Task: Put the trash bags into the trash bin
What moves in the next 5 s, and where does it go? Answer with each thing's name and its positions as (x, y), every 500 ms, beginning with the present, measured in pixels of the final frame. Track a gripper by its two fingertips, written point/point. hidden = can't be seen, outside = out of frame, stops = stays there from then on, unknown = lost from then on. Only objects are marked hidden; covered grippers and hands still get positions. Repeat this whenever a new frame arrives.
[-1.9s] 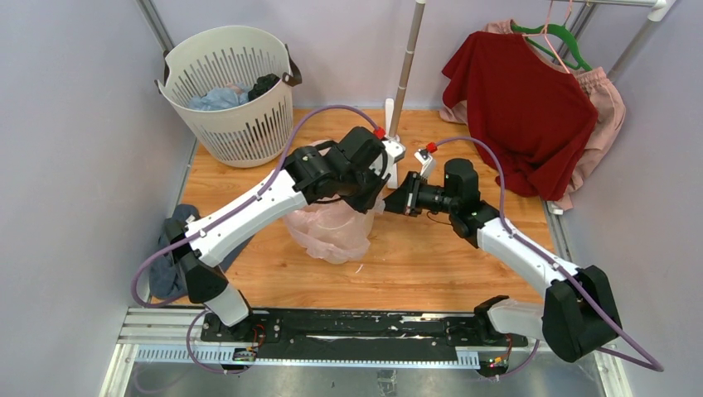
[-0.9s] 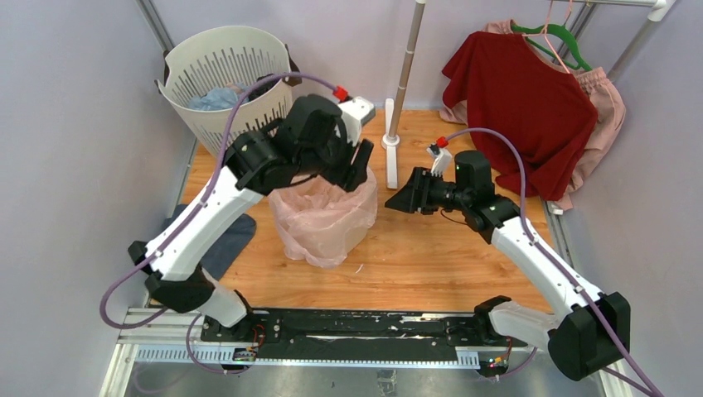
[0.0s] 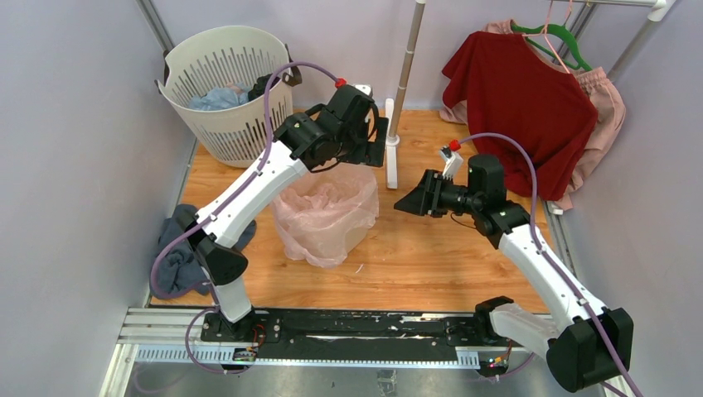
pink translucent trash bag: (326, 213) (326, 213) (328, 213) (339, 174) (347, 160) stops
cream plastic trash bin: (327, 214) (327, 214) (328, 214) (337, 186) (343, 177) stops
robot's left gripper: (344, 152)/(380, 157) (344, 164)/(380, 167) (360, 167)/(375, 169) (375, 177)/(376, 177) (362, 187)/(369, 190) stops
robot's right gripper: (395, 205)/(406, 206) (395, 206)/(405, 207) (397, 206)/(407, 207) (399, 204)/(409, 205) (399, 191)/(409, 195) (398, 186)/(404, 189) (394, 198)/(396, 200) (391, 206)/(392, 207) (397, 198)/(403, 200) (395, 193)/(401, 196) (396, 188)/(398, 189)

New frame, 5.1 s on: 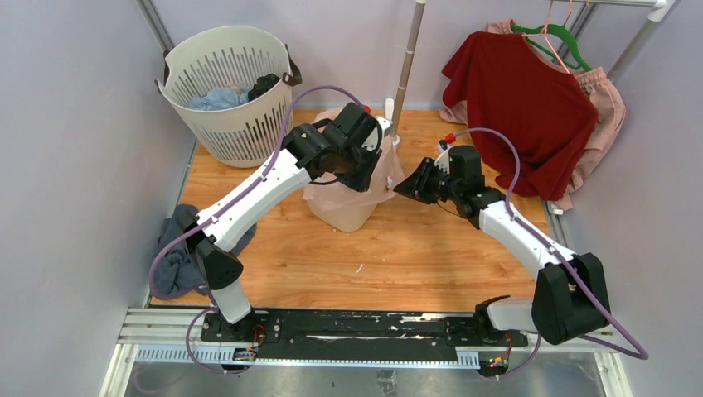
pink translucent trash bag: (350, 163) (349, 163) (347, 167) (346, 168) (344, 167) (337, 161) (337, 161) (330, 163) (330, 178) (347, 182) (355, 182)
cream plastic trash bin: (345, 180) (345, 180) (345, 180) (345, 180) (345, 179) (344, 177) (344, 177) (333, 178) (335, 192) (354, 195) (357, 195)
robot's left gripper: (364, 185)/(368, 188) (364, 185)/(368, 187) (364, 183)/(368, 185) (363, 182)/(367, 185) (361, 172)/(373, 178) (303, 128)/(325, 134) (250, 149)/(273, 149) (258, 168)/(276, 166) (262, 174)/(278, 171) (284, 194)/(296, 192) (311, 208)/(321, 207)
robot's right gripper: (395, 189)/(399, 191) (392, 189)/(393, 190) (384, 198)/(384, 198) (385, 199)/(385, 199) (390, 198)/(397, 200) (396, 151)/(408, 153) (382, 143)/(397, 144) (365, 160)/(381, 159) (378, 165)/(378, 165) (398, 168)/(398, 168) (401, 170)/(401, 170)

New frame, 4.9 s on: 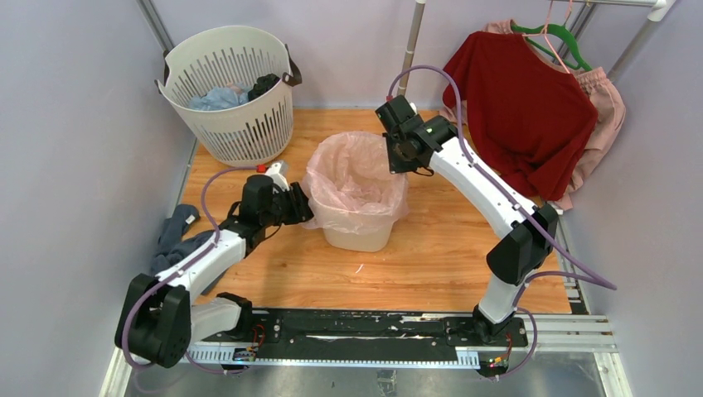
robot's left gripper: (309, 209)/(319, 208) (303, 180)/(319, 180) (294, 203)/(315, 203) (293, 197)/(314, 197) (290, 196)/(312, 196) (280, 194)/(302, 196) (282, 200)/(292, 199) (289, 208)/(289, 208) (305, 220)/(306, 220) (321, 219)/(321, 219) (327, 220)/(327, 220)
robot's right gripper: (400, 169)/(400, 169) (398, 170)/(412, 167) (400, 170)/(414, 167) (375, 167)/(375, 167) (350, 215)/(350, 215) (354, 223)/(354, 223) (355, 224)/(355, 224) (358, 227)/(358, 227) (361, 229)/(361, 229) (365, 235)/(365, 235) (365, 241)/(365, 241)

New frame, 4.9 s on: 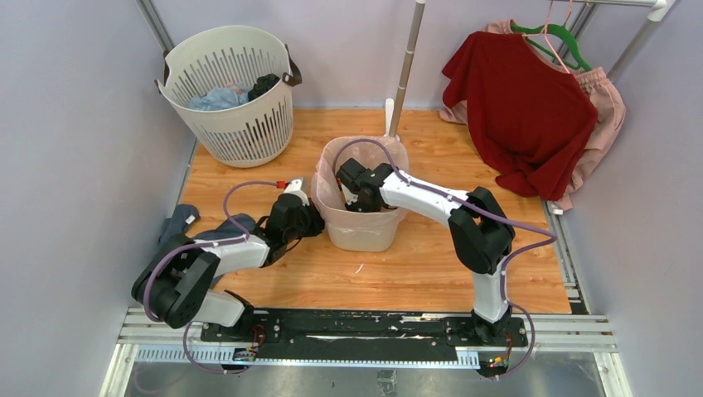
robot's left gripper: (326, 220)/(327, 220) (328, 220)/(328, 220) (324, 229)/(325, 229) (324, 233)/(324, 233) (324, 234)/(324, 234) (325, 231)/(326, 231) (324, 230)/(325, 230) (325, 231)/(326, 230) (323, 234)/(324, 234) (323, 232)/(325, 232) (312, 236)/(320, 235)
robot's right gripper: (366, 240)/(366, 240) (364, 242)/(364, 242) (365, 240)/(374, 235) (365, 235)/(372, 231) (369, 242)/(369, 242) (367, 246)/(367, 246) (365, 250)/(365, 250) (370, 249)/(375, 245) (372, 238)/(373, 237) (371, 249)/(371, 249) (375, 250)/(381, 246)

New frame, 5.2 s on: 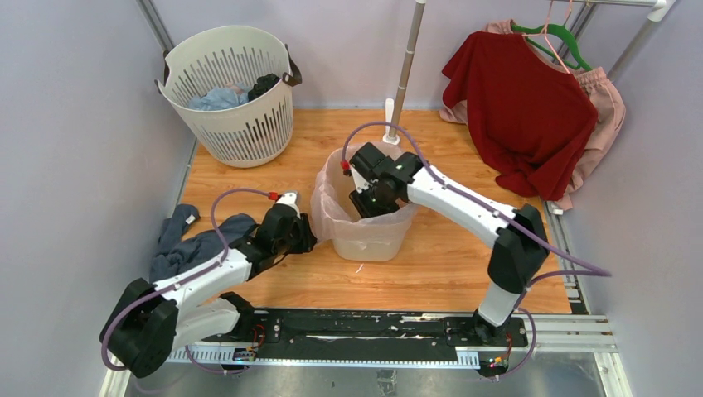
robot's left gripper: (304, 239)/(315, 239) (281, 229)/(312, 229) (274, 217)/(305, 217) (273, 216)/(305, 217) (275, 186)/(306, 190) (305, 168)/(336, 174) (337, 165)/(368, 176) (346, 172)/(378, 184) (374, 178)/(374, 178) (373, 197)/(373, 197) (370, 207)/(371, 208)
robot's right gripper: (369, 232)/(377, 227) (364, 215)/(381, 204) (356, 223)/(371, 214) (362, 222)/(364, 221) (348, 189)/(360, 182) (388, 161)/(403, 153) (402, 229)/(414, 222) (449, 177)/(464, 173) (461, 179)/(474, 180) (423, 200)/(434, 204) (418, 196)/(426, 202)

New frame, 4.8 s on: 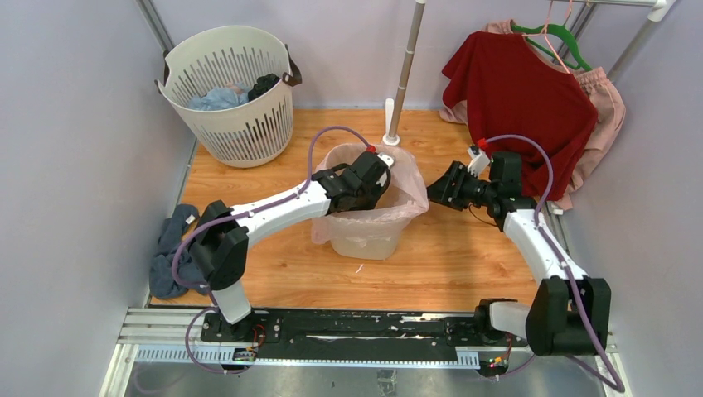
robot's left gripper: (369, 209)/(370, 209) (371, 208)/(371, 208) (371, 208)/(372, 208) (372, 208)/(373, 208) (373, 207)/(374, 207) (373, 208)/(374, 209) (374, 207)/(375, 208) (372, 206)/(375, 208) (369, 220)/(371, 221) (365, 225)/(365, 226) (355, 238)/(355, 239)
robot's right gripper: (422, 193)/(431, 198) (416, 189)/(423, 194) (413, 187)/(419, 193) (407, 195)/(407, 195) (410, 210)/(410, 210) (410, 214)/(410, 214) (405, 218)/(405, 218) (402, 222)/(402, 222) stops

